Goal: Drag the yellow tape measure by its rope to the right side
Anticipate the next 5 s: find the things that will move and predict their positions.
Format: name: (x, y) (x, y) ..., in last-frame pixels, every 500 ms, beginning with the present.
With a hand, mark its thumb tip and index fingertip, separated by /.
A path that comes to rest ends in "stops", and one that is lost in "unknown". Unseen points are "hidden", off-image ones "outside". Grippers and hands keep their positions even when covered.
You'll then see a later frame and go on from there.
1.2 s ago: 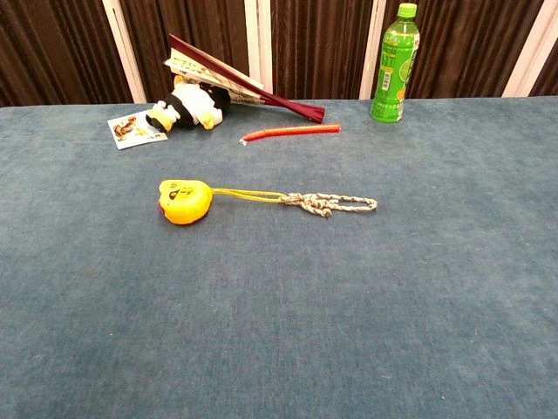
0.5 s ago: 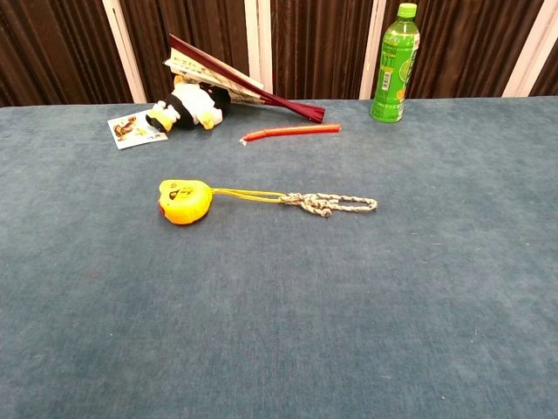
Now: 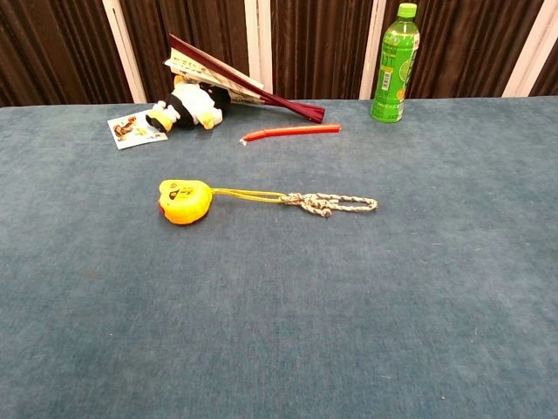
yellow tape measure with rope: (186, 202) (186, 202) (186, 202) (186, 202) (186, 202) (186, 202) (186, 202) (186, 202) (186, 202) (190, 201) (226, 209)
five-fingered robot hand: outside (437, 189)/(403, 118) (396, 199)/(373, 149) (365, 207)/(355, 180) (362, 211)/(360, 196) (367, 212)/(366, 203) (364, 213)/(364, 206) (364, 212)/(365, 206) (367, 209)/(367, 203) (382, 193)/(382, 187) (426, 167)/(427, 163)

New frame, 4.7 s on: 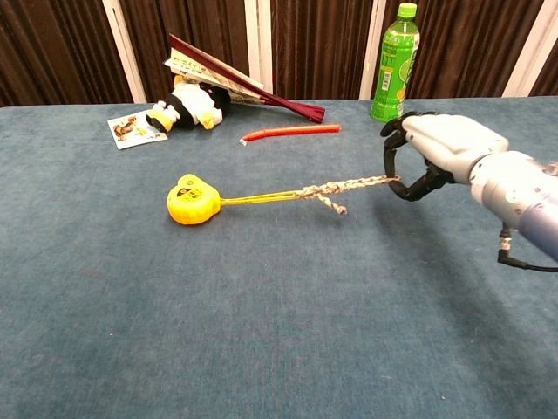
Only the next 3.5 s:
yellow tape measure with rope: (194, 201) (248, 215) (339, 221) (429, 220) (510, 201) (548, 187) stops
five-fingered robot hand: (391, 182)/(391, 177) (449, 157)/(450, 153) outside outside outside outside outside outside

